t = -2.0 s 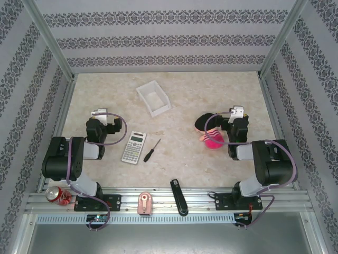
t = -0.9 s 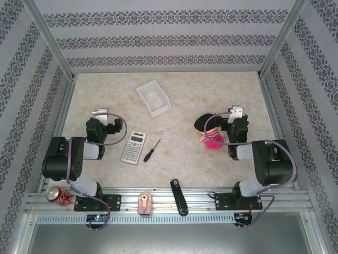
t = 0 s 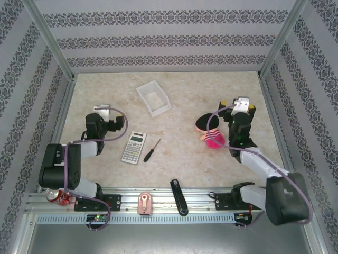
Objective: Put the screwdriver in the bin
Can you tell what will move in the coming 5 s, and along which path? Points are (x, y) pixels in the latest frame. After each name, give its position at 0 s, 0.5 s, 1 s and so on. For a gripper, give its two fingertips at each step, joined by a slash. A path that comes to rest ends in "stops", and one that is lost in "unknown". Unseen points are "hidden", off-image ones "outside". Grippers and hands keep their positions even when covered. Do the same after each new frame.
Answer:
robot's left gripper: (104, 112)/(121, 113) (89, 91)/(110, 94) (88, 102)/(109, 105) (87, 106)/(108, 109) (86, 110)/(107, 113) (86, 112)/(108, 115) (86, 111)/(108, 115) (86, 110)/(108, 115) (86, 108)/(108, 113) (85, 108)/(107, 114) (93, 112)/(113, 119)
robot's right gripper: (225, 101)/(246, 104) (199, 109)/(221, 108) (156, 142)/(176, 137) (145, 150)/(163, 147) (147, 151)/(165, 148) (151, 150)/(169, 147) (153, 153)/(170, 149) (153, 154)/(165, 152) (157, 155)/(162, 154) (158, 156)/(160, 155) (159, 146)/(161, 145)

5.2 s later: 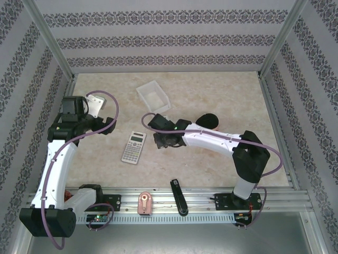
robot's left gripper: (93, 112)/(113, 119) (94, 111)/(114, 120) (94, 111)/(114, 120) (92, 111)/(112, 119) (90, 111)/(111, 119) (88, 107)/(109, 115) (89, 108)/(110, 114) (90, 108)/(111, 114) (96, 116)/(115, 119) (90, 119)/(111, 118) (94, 119)/(112, 118)
robot's right gripper: (161, 140)/(163, 139) (155, 110)/(157, 109) (151, 102)/(153, 101) (152, 101)/(154, 100) (154, 104)/(156, 103) (155, 104)/(158, 103) (155, 102)/(160, 101) (154, 89)/(161, 87) (169, 92)/(182, 90) (193, 97)/(212, 97) (218, 104)/(237, 107)

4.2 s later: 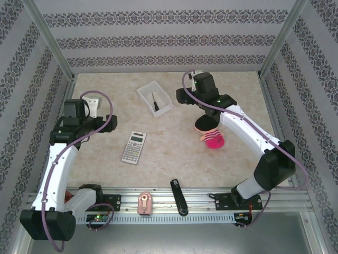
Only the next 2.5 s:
robot's left gripper: (95, 116)/(114, 117) (90, 116)/(110, 115) (96, 119)/(114, 118) (99, 124)/(116, 123) (99, 116)/(117, 115) (100, 117)/(118, 117)
robot's right gripper: (179, 92)/(195, 90) (207, 98)/(226, 100) (218, 112)/(237, 114) (220, 115)/(239, 116) (222, 112)/(240, 114) (222, 112)/(240, 113)

